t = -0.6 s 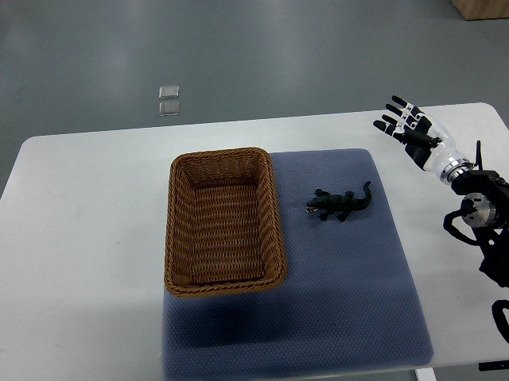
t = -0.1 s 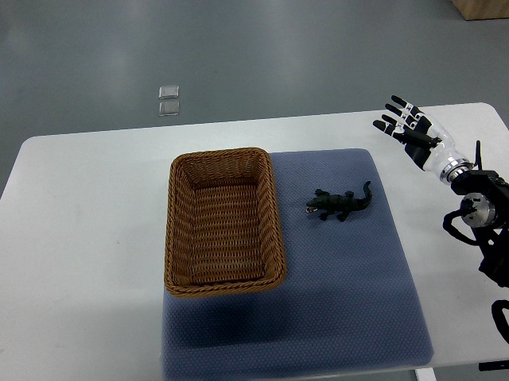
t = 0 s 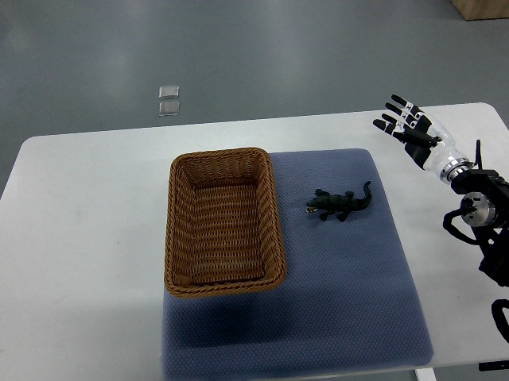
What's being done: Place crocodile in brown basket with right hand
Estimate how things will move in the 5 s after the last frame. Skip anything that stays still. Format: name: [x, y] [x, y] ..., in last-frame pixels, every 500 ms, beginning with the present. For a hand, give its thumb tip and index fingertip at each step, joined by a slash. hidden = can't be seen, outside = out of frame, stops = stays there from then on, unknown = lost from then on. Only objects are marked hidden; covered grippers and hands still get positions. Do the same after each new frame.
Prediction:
dark green toy crocodile: [340, 203] [340, 203] [340, 203] [340, 203] [340, 203] [340, 203] [340, 203] [340, 203] [340, 203] [341, 203] [336, 188]
white and black five-fingered robot hand: [395, 134]/[393, 96] [398, 129]/[396, 91] [400, 125]/[398, 86] [374, 126]/[367, 77] [355, 153]/[330, 103] [352, 202]/[302, 164] [354, 218]/[303, 187] [353, 226]/[303, 196] [350, 224]/[304, 197] [349, 221]/[310, 199] [342, 203]/[307, 183]

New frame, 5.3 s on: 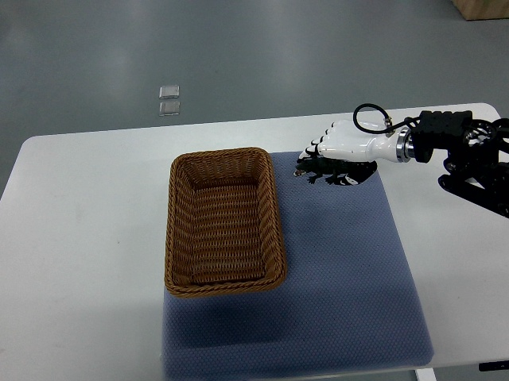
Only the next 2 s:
dark green toy crocodile: [328, 167] [238, 176] [216, 220] [218, 224] [220, 228]
white and black five-fingered robot hand: [334, 182]/[298, 160] [255, 190]/[208, 167] [235, 234]/[184, 214] [257, 193]/[223, 155] [280, 152]/[263, 96]

